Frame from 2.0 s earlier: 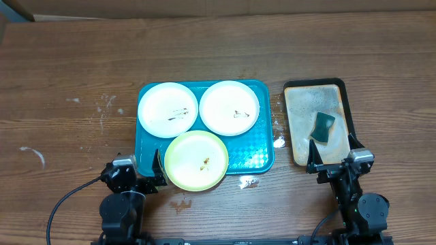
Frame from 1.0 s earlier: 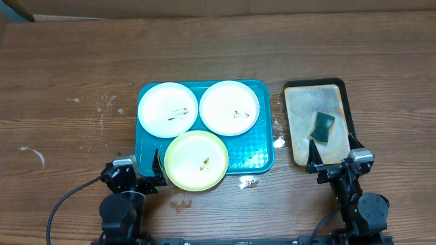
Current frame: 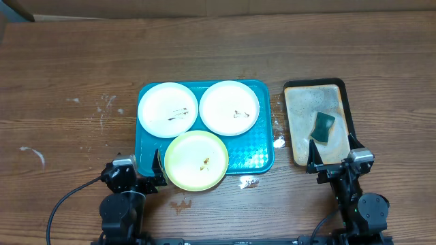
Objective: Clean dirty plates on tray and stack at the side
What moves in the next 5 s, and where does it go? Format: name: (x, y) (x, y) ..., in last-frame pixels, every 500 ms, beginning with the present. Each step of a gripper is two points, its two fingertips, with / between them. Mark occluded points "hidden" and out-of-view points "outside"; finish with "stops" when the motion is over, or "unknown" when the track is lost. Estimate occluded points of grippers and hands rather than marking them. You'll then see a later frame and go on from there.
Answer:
robot's right gripper: (312, 140)/(348, 135) (311, 141)/(348, 135) (309, 142)/(345, 137) (300, 123)/(334, 120) (295, 133)/(327, 135) (294, 127)/(328, 133) (303, 126)/(339, 135) (310, 123)/(345, 134) (309, 127)/(339, 142) (297, 132)/(328, 141) (295, 131)/(325, 135)

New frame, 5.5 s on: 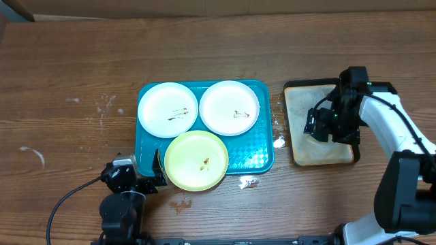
robot's right gripper: (305, 133)/(335, 141) (303, 139)/(329, 147) (303, 129)/(327, 137) (310, 138)/(326, 143) (318, 140)/(319, 140) (304, 135)/(334, 145) (306, 117)/(333, 125) (311, 112)/(339, 120) (309, 113)/(333, 119) (320, 115)/(320, 115) (306, 110)/(335, 117)

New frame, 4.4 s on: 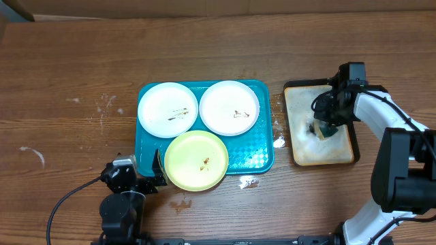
robot's right gripper: (320, 115)/(320, 115) (306, 110)/(335, 117) (313, 114)/(340, 121) (321, 116)/(345, 129) (317, 111)/(346, 124) (309, 107)/(334, 111) (303, 115)/(326, 116) (315, 125)/(340, 128) (319, 128)/(345, 131) (321, 130)/(346, 134) (328, 124)/(351, 130)

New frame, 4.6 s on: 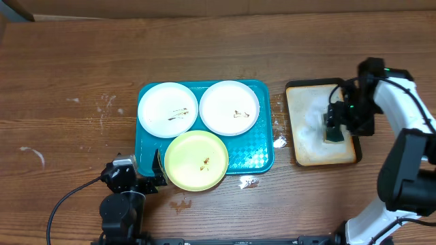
green and yellow sponge: (332, 129) (333, 129) (333, 129) (333, 126) (332, 124) (331, 122) (331, 122) (330, 122) (330, 122) (330, 122) (331, 119)
robot's left gripper: (120, 155)/(155, 151) (120, 155)/(155, 151) (120, 155)/(155, 151) (120, 155)/(155, 151) (120, 155)/(155, 151) (120, 155)/(155, 151) (119, 152)/(154, 148) (123, 151)/(160, 150) (145, 144)/(178, 143) (164, 148)/(192, 151) (155, 143)/(186, 142)
robot's right gripper: (327, 128)/(351, 133) (324, 124)/(348, 129) (323, 132)/(339, 136) (322, 127)/(339, 131) (330, 124)/(331, 124) (329, 124)/(330, 124) (329, 125)/(330, 125) stops

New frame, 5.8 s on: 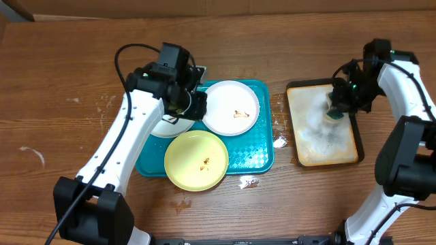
green and yellow sponge: (334, 108) (326, 108) (319, 109) (316, 109) (316, 109) (316, 109) (312, 110) (289, 110) (266, 111) (252, 115) (240, 117)
white plate: (229, 108) (229, 108) (229, 108) (229, 108) (229, 108) (232, 108) (236, 108) (244, 109) (251, 110) (243, 109) (233, 108)
robot's left gripper: (200, 111)/(203, 111) (202, 106)/(211, 107) (203, 114)/(215, 113) (202, 118)/(213, 117) (196, 121)/(207, 117) (200, 115)/(211, 111) (210, 116)/(210, 116) (212, 115)/(212, 115) (222, 116)/(222, 116) (220, 119)/(220, 119) (205, 118)/(205, 118)
robot's right gripper: (332, 109)/(333, 109) (324, 110)/(324, 110) (314, 111)/(315, 111) (314, 111)/(315, 111) (314, 111)/(315, 111) (314, 111)/(315, 111) (314, 111)/(315, 112) (299, 114)/(299, 114) (264, 111)/(264, 111) (257, 117)/(258, 117) (239, 117)/(239, 117)

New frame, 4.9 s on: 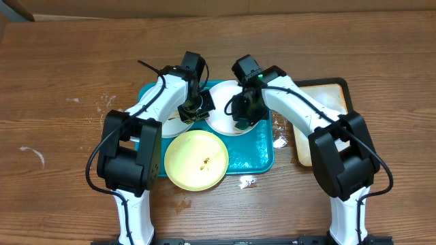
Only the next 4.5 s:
green and yellow sponge: (243, 118) (232, 117) (239, 114) (247, 108) (243, 108) (237, 111) (239, 102) (243, 100) (249, 105) (255, 111)
robot's right gripper: (242, 119)/(242, 119) (229, 114)/(230, 114) (239, 117)/(239, 117) (255, 111)/(255, 111) (220, 110)/(220, 110) (242, 110)/(242, 110) (244, 97)/(244, 97) (247, 100)/(247, 100) (258, 109)/(258, 109) (261, 114)/(261, 114)

